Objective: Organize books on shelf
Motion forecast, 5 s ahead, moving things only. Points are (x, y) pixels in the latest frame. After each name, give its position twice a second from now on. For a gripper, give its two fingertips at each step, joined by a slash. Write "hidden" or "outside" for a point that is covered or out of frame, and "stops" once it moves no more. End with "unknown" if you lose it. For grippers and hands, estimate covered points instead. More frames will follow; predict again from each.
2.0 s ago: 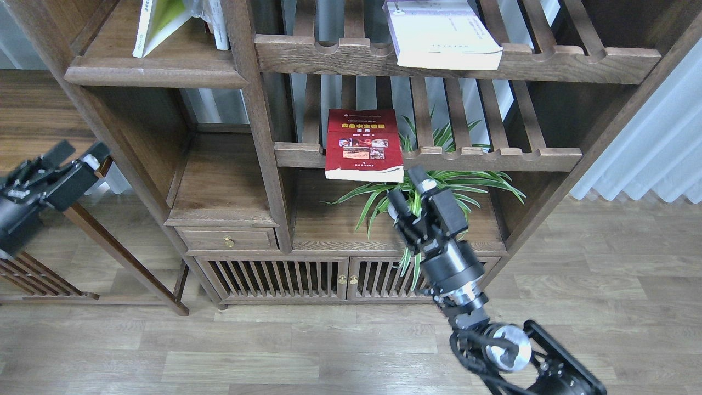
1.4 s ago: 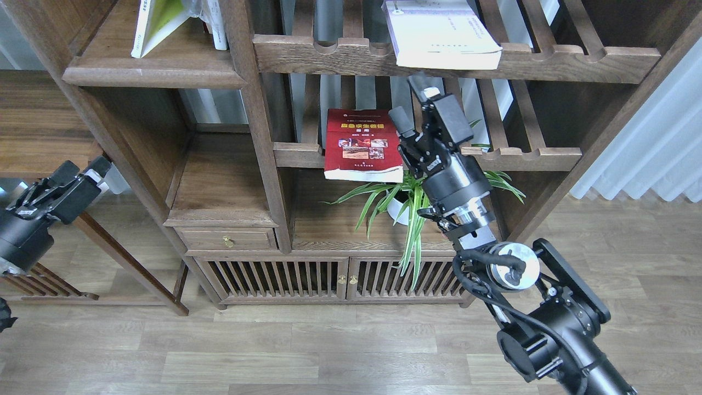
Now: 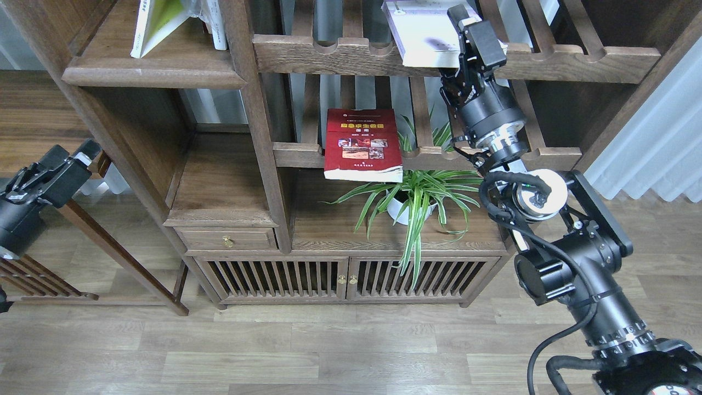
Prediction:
pale lavender book: (439, 30) (443, 17) (457, 9) (567, 21) (628, 108) (581, 197) (523, 225) (456, 253) (379, 270) (350, 291) (316, 317)
robot's left gripper: (60, 122)/(106, 164) (59, 121)/(106, 163) (49, 116)/(98, 158) (62, 128)/(112, 167) (102, 152)/(149, 188) (142, 173)/(186, 206) (175, 211)/(218, 240) (235, 281)/(274, 306) (262, 269)/(299, 298) (282, 286)/(316, 320) (299, 306)/(326, 337)
robot's right gripper: (471, 22)/(416, 40) (447, 20)/(432, 24) (438, 14)/(436, 15) (584, 41)/(583, 41) (614, 145)/(613, 145) (583, 214)/(582, 213) (513, 253)/(512, 254) (447, 280)/(446, 280) (392, 295)/(390, 296) (365, 314)/(364, 315) (333, 343)/(332, 344)

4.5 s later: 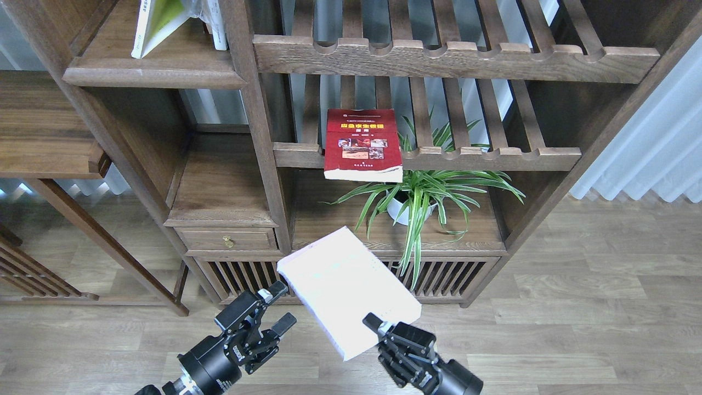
pale lavender book: (349, 292) (315, 318) (319, 324) (297, 315) (266, 297) (133, 292) (18, 123) hidden hidden (40, 1) (90, 1)
robot's left gripper: (282, 287)/(316, 321) (300, 307)/(326, 337) (315, 308)/(318, 311) (308, 330)/(310, 332) (262, 287)/(263, 288) (130, 289)/(131, 290) outside outside outside outside outside
robot's right gripper: (363, 316)/(362, 317) (333, 343)/(332, 344) (326, 369)/(325, 370) (349, 336)/(327, 370) (395, 319)/(366, 358) (414, 295)/(384, 329) (406, 289)/(376, 324) (405, 290)/(374, 325) (406, 286)/(376, 321) (403, 285)/(373, 319) (400, 286)/(370, 321)

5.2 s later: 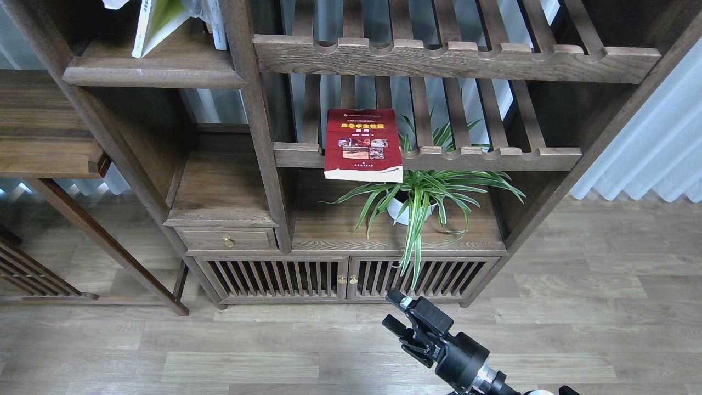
pale lavender book: (115, 1) hidden hidden hidden (147, 13) stops
robot's left gripper: outside outside outside outside outside outside outside/(123, 2) (62, 210)/(105, 250) (35, 227)/(79, 264) (31, 227)/(77, 264) (29, 224)/(75, 261)
robot's right gripper: (399, 287)/(369, 321) (393, 287)/(361, 322) (394, 287)/(363, 322) (393, 288)/(362, 323) (394, 286)/(363, 321) (405, 269)/(371, 299) (388, 241)/(350, 270) (375, 232)/(338, 257) (363, 192)/(328, 221) (378, 169)/(344, 195) (386, 157)/(355, 176)

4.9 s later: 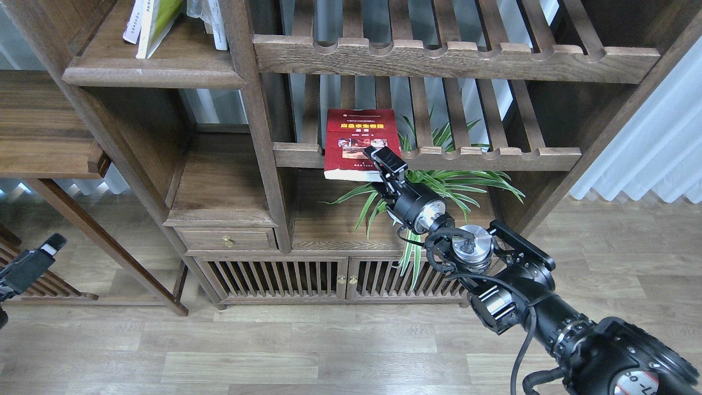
red book: (363, 145) (363, 145) (360, 139) (344, 179) (330, 240) (302, 292) (273, 342) (266, 357) (266, 363) stops
robot's left gripper: (29, 225)/(75, 262) (18, 217)/(66, 254) (10, 210)/(60, 248) (9, 232)/(60, 267) (74, 285)/(118, 314) (122, 298)/(159, 332) (169, 316)/(202, 353) (218, 344)/(249, 381) (241, 347)/(266, 375) (252, 360)/(254, 363) (243, 362)/(245, 364)
robot's right gripper: (387, 157)/(354, 178) (376, 160)/(360, 170) (362, 159)/(360, 160) (326, 192)/(324, 193) (336, 269)/(334, 270) (288, 345)/(287, 347) (283, 372)/(282, 375) (279, 382)/(278, 384) (277, 387)/(276, 389) (277, 394)/outside (285, 375)/(278, 391)

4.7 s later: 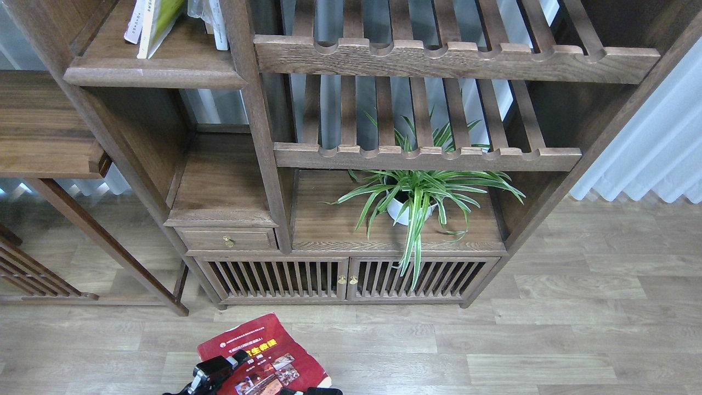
red book: (267, 369) (259, 365) (234, 354) (165, 340) (81, 282) (24, 204) hidden (101, 2) hidden hidden hidden
robot's left gripper: (251, 361)/(253, 363) (239, 363)/(241, 365) (205, 354)/(206, 355) (171, 334)/(172, 335) (39, 287)/(40, 288) outside outside outside outside outside outside
robot's right gripper: (278, 392)/outside (290, 366)/(277, 392) (321, 340)/(298, 388) (338, 320)/(312, 362) (343, 297)/(317, 337) (342, 293)/(317, 334) stops

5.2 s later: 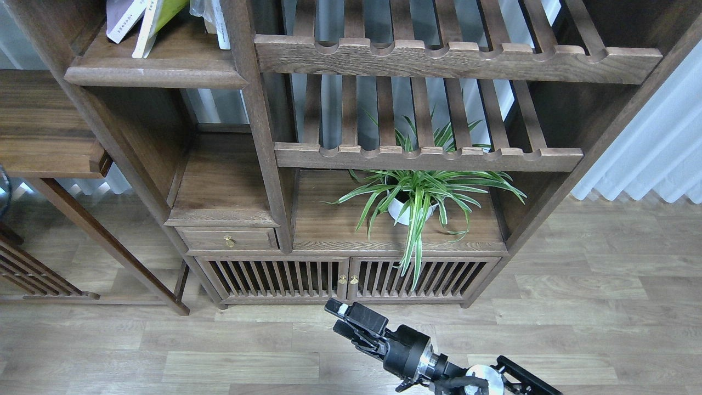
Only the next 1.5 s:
robot's right gripper: (341, 292)/(316, 333) (341, 292)/(315, 333) (342, 290)/(316, 330) (350, 255)/(320, 294)

